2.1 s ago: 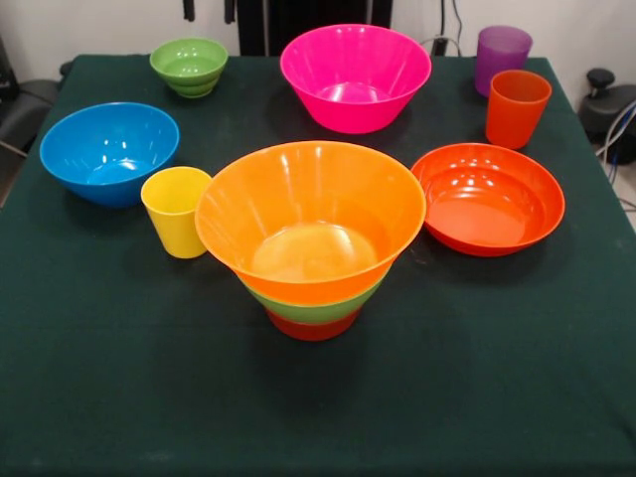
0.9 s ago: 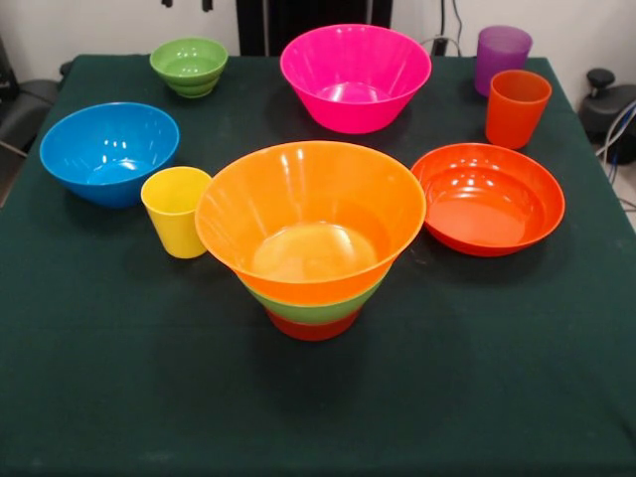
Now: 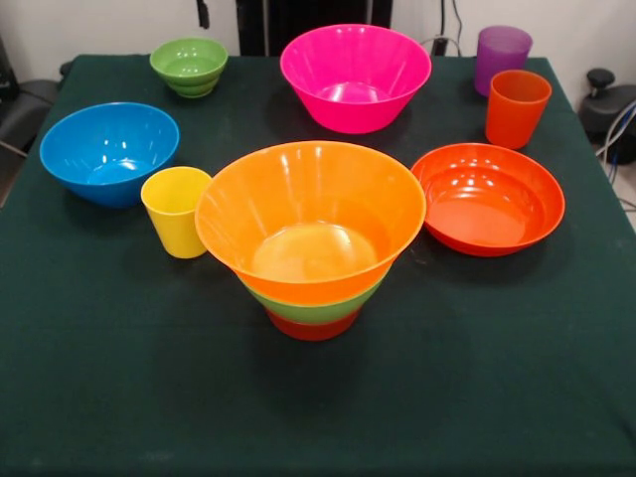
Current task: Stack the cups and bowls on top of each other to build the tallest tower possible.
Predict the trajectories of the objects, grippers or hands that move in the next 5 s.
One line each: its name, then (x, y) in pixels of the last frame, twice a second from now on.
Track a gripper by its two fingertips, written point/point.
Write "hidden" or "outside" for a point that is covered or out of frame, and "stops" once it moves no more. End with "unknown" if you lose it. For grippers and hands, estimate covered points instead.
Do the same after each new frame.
small green ridged bowl: (189, 67) (193, 64) (196, 59) (199, 58) (193, 66) (186, 73) (185, 74) (186, 70) (187, 68) (190, 64) (189, 60)
robot gripper: (205, 28)/(244, 30) (212, 42)/(251, 44) (212, 50)/(251, 52) (203, 53)/(241, 54) (196, 57)/(234, 58) (192, 63)/(230, 62) (192, 64)/(230, 63) (195, 65)/(232, 66) (198, 64)/(234, 66) (202, 63)/(239, 67) (208, 61)/(234, 66)

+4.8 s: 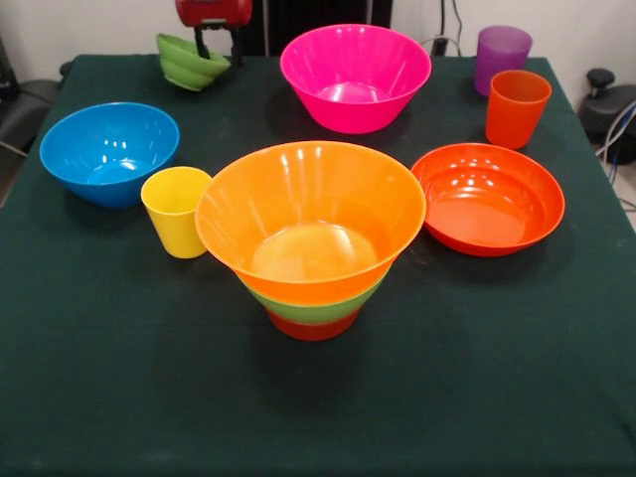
small green ridged bowl: (191, 63) (187, 57) (184, 55) (182, 47) (208, 30) (230, 11) (229, 1) (228, 12) (208, 26) (187, 22) (186, 32)
robot gripper: (206, 62)/(237, 67) (211, 61)/(230, 66) (211, 60)/(226, 65) (210, 44)/(223, 49) (229, 12)/(240, 16) (251, 1)/(262, 2) (252, 0)/(263, 0) (252, 0)/(264, 0) (236, 0)/(248, 2) (218, 0)/(231, 0) (221, 3)/(234, 4)

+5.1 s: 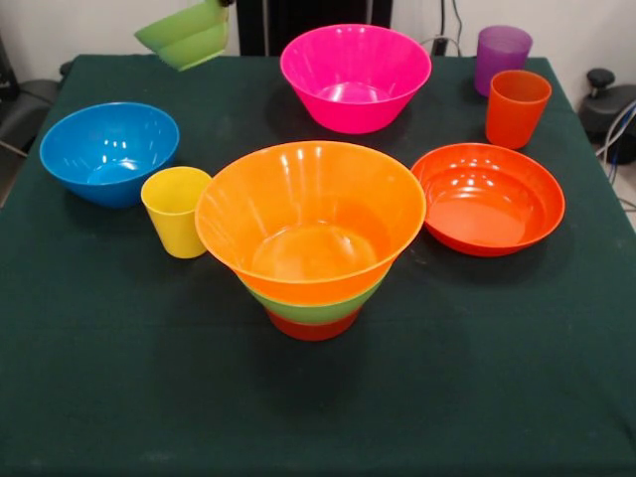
small green ridged bowl: (186, 35) (202, 48) (216, 51) (224, 69) (235, 91) (247, 113) (252, 142) (267, 164) (282, 163) (269, 164) (245, 171)
robot gripper: (222, 4)/(235, 5) (234, 15)/(249, 16) (250, 16)/(265, 17) (262, 33)/(277, 34) (274, 54)/(291, 56) (285, 76)/(305, 81) (290, 107)/(310, 114) (307, 132)/(326, 138) (320, 133)/(339, 139) (307, 135)/(326, 142) (290, 151)/(308, 158)

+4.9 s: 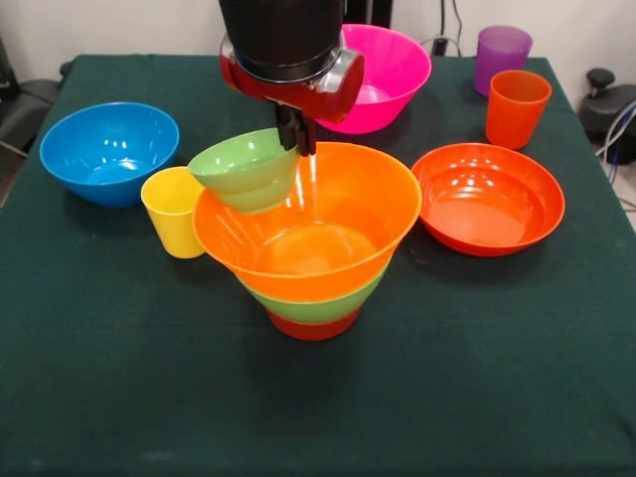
small green ridged bowl: (245, 169) (244, 180) (280, 171) (313, 147) (326, 141) (315, 148) (309, 155) (291, 175) (282, 189) (299, 202) (319, 206)
robot gripper: (289, 148)/(308, 155) (291, 164)/(309, 171) (317, 149)/(336, 156) (349, 119)/(368, 125) (364, 110)/(383, 117) (356, 119)/(374, 126) (346, 132)/(364, 138) (334, 157)/(351, 163) (329, 178)/(347, 184) (340, 183)/(358, 190) (356, 186)/(374, 192)

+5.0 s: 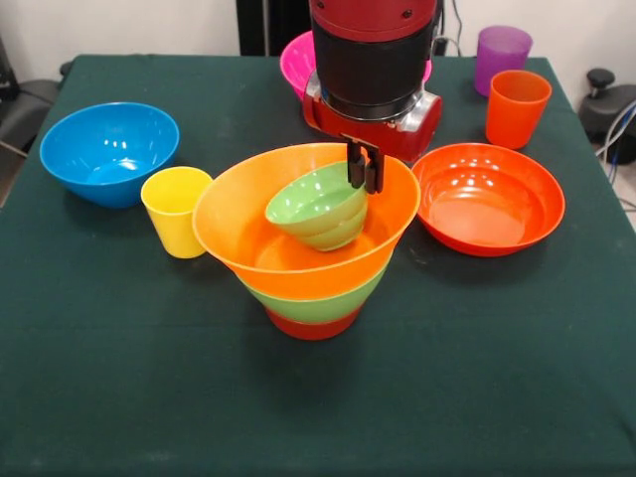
small green ridged bowl: (319, 206) (308, 204) (303, 210) (299, 218) (293, 222) (287, 220) stops
robot gripper: (356, 186)/(374, 192) (347, 185)/(365, 191) (340, 191)/(357, 197) (334, 201)/(352, 208) (332, 210)/(350, 217) (330, 217)/(348, 224) stops

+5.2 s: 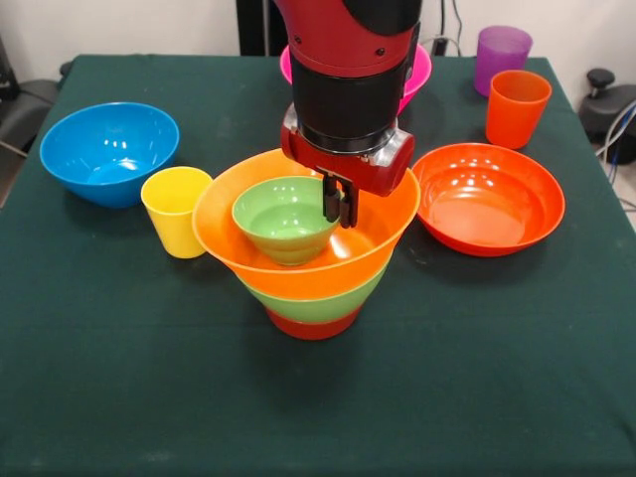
small green ridged bowl: (286, 219) (289, 217) (294, 214) (296, 214) (296, 214) (296, 214) (296, 214) (296, 214) (297, 213) (300, 212) (304, 210)
robot gripper: (332, 221)/(349, 227) (336, 221)/(353, 227) (340, 222)/(357, 228) (342, 222)/(359, 229) (342, 222)/(359, 229) (342, 222)/(359, 229) (342, 222)/(359, 229) (342, 222)/(359, 229) (343, 223)/(360, 230) (345, 225)/(362, 231) (348, 231)/(365, 238)

